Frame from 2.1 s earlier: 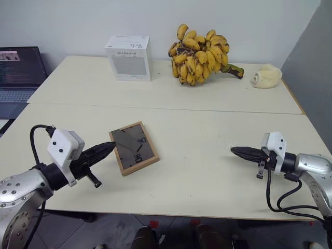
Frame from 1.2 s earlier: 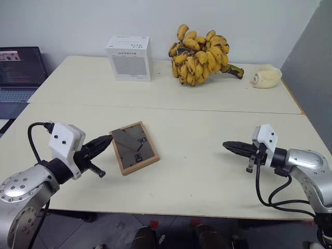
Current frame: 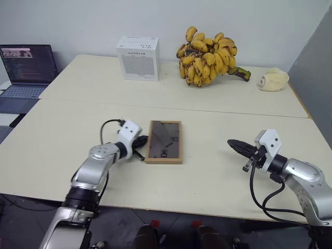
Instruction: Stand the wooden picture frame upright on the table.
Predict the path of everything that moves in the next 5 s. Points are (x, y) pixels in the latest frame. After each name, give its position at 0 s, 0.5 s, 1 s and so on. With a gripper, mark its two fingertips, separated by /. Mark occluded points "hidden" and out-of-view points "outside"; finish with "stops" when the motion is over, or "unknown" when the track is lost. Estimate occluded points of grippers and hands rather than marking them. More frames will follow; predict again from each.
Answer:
wooden picture frame: (164, 142) (183, 145) (183, 145) (185, 146) (188, 146) (186, 145) (187, 141) (187, 125) (184, 102) (193, 96) (197, 91)
left gripper: (149, 138)/(148, 136) (167, 142)/(165, 140) (165, 153)/(163, 153) (172, 152)/(169, 154) (180, 152)/(175, 153) (187, 152)/(181, 153) (186, 150)/(181, 151) (183, 138)/(179, 137) (179, 120)/(175, 116) (186, 116)/(181, 110) (189, 110)/(184, 105)
right gripper: (227, 142)/(228, 140) (231, 143)/(232, 141) (231, 137)/(233, 135) (221, 138)/(223, 136) (209, 139)/(210, 137) (200, 137)/(202, 136) (199, 140)/(201, 137) (204, 123)/(212, 116) (214, 93)/(230, 79) (193, 90)/(207, 79) (183, 82)/(200, 74)

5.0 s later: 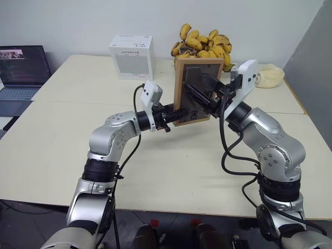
wooden picture frame: (197, 91) (195, 90) (195, 91) (184, 107) (179, 117) (182, 117) (182, 116) (183, 116) (182, 121) (181, 119) (175, 117)
left gripper: (189, 110)/(184, 105) (187, 108)/(182, 103) (187, 109)/(183, 105) (178, 123)/(175, 121) (173, 132)/(169, 132) (176, 131)/(172, 131) (176, 131)/(172, 131) (177, 129)/(173, 130) (169, 128)/(162, 128) (128, 131)/(115, 118) (124, 133)/(108, 120)
right gripper: (183, 82)/(200, 74) (192, 93)/(208, 84) (203, 101)/(220, 87) (232, 121)/(242, 102) (207, 116)/(213, 104) (200, 115)/(202, 104) (199, 110)/(199, 102) (198, 109)/(198, 101) (197, 113)/(196, 105) (196, 117)/(196, 108) (188, 124)/(187, 122)

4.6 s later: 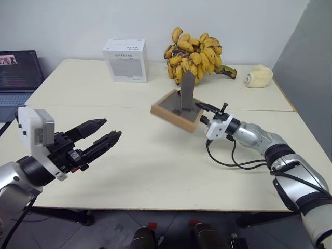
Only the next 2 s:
wooden picture frame: (178, 110) (174, 119) (169, 127) stops
left gripper: (122, 132)/(107, 120) (125, 133)/(109, 120) (127, 133)/(111, 120) (136, 136)/(121, 122) (143, 139)/(129, 126)
right gripper: (194, 113)/(195, 104) (187, 127)/(185, 126) (179, 141)/(175, 149) (195, 141)/(189, 154) (211, 137)/(204, 152)

